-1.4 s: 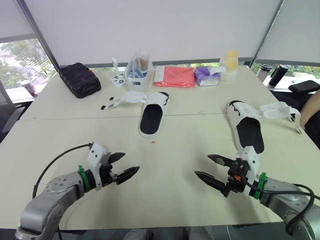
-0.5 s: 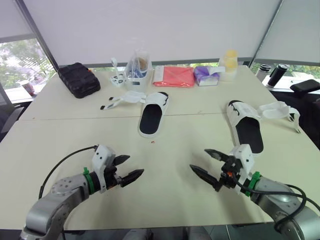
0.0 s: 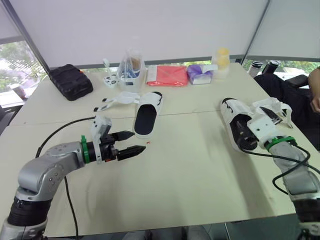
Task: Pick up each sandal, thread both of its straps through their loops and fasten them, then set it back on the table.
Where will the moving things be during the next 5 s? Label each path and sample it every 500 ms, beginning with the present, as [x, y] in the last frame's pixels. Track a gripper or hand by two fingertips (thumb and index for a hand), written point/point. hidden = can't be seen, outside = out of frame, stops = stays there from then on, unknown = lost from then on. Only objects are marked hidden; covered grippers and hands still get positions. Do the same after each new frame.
white sandal with black insole: [239, 125] [229, 135] [218, 146] [207, 157] [184, 160] [183, 160] [183, 160] [187, 161] [189, 161] stops
left gripper: [135, 134]/[146, 147] [136, 135]/[147, 149] [136, 137]/[147, 151] [137, 138]/[148, 153] [143, 141]/[153, 156] [146, 148]/[150, 156] [150, 156]/[150, 159] [157, 166]/[157, 169] [159, 166]/[159, 170] [160, 167]/[160, 171] [162, 168]/[161, 172]
right gripper: [259, 106]/[237, 121] [237, 118]/[222, 130] [214, 131]/[207, 138] [191, 143]/[193, 147] [167, 158]/[170, 160] [188, 145]/[190, 156] [209, 125]/[207, 143] [212, 113]/[199, 119] [195, 125]/[193, 125] [194, 119]/[195, 123] [193, 114]/[196, 122]
human hand: [319, 106]/[318, 112] [319, 106]/[319, 112] [319, 105]/[319, 111] [319, 104]/[319, 111] [319, 101]/[319, 109] [318, 103]/[316, 109] [314, 104]/[311, 109] [316, 107]/[314, 112] [317, 107]/[315, 113] [316, 106]/[313, 112] [315, 106]/[312, 111]

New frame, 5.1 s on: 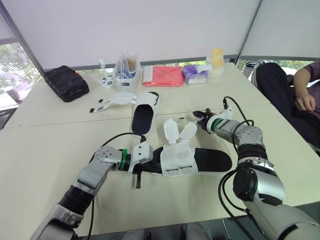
right gripper: [193, 113]/[197, 122] [184, 112]/[186, 116] [176, 111]/[175, 110] [181, 101]/[180, 99] [186, 119]/[184, 117] [184, 116]/[179, 108] [177, 107]/[174, 102] [178, 102]/[177, 100] [178, 112]/[178, 115] [193, 122]/[191, 132] [212, 130]/[206, 149]

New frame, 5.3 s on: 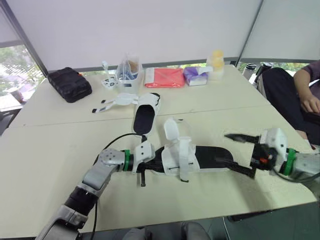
right gripper: [224, 135]/[215, 159] [200, 173]/[193, 193] [187, 174]/[183, 182] [182, 165]/[180, 165] [186, 148]/[184, 147] [185, 146]/[184, 146] [186, 145]/[185, 144] [186, 148]/[185, 147] [187, 154]/[185, 154] [190, 160]/[187, 163] [194, 165]/[189, 173]

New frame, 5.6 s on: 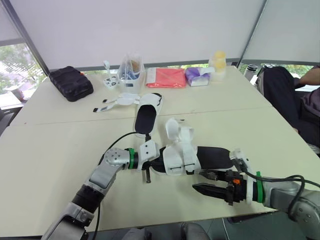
right gripper: [198, 173]/[192, 185] [186, 173]/[185, 176] [191, 190]/[190, 192] [197, 212]/[196, 214] [198, 212]/[197, 215] [190, 175]/[189, 176] [188, 144]/[186, 143] [187, 140]/[185, 145] [182, 144]/[180, 161] [180, 149]/[176, 168] [178, 153]/[174, 167]

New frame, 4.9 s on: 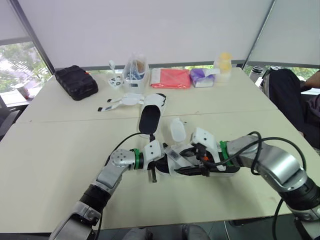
right gripper: [178, 153]/[174, 170] [176, 151]/[174, 154] [181, 145]/[178, 145] [183, 140]/[182, 139] [185, 132]/[178, 136] [183, 131]/[175, 136] [178, 140]/[176, 141] [179, 138]/[174, 145] [179, 136]/[174, 148] [174, 143]/[172, 150] [174, 140]/[172, 142]

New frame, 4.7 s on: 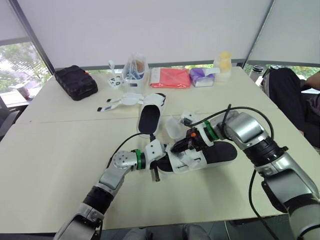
left gripper: [171, 164]/[171, 168] [171, 164]/[171, 168] [171, 164]/[171, 168] [171, 164]/[171, 167] [171, 162]/[171, 166] [169, 153]/[169, 157] [169, 148]/[169, 152] stops
right gripper: [171, 148]/[170, 151] [175, 135]/[174, 137] [183, 130]/[181, 131] [184, 131]/[183, 132] [188, 133]/[186, 134] [193, 125]/[191, 125] [177, 118]/[175, 117] [165, 117]/[162, 115] [155, 115]/[152, 113] [156, 112]/[154, 111] [158, 109]/[156, 108]

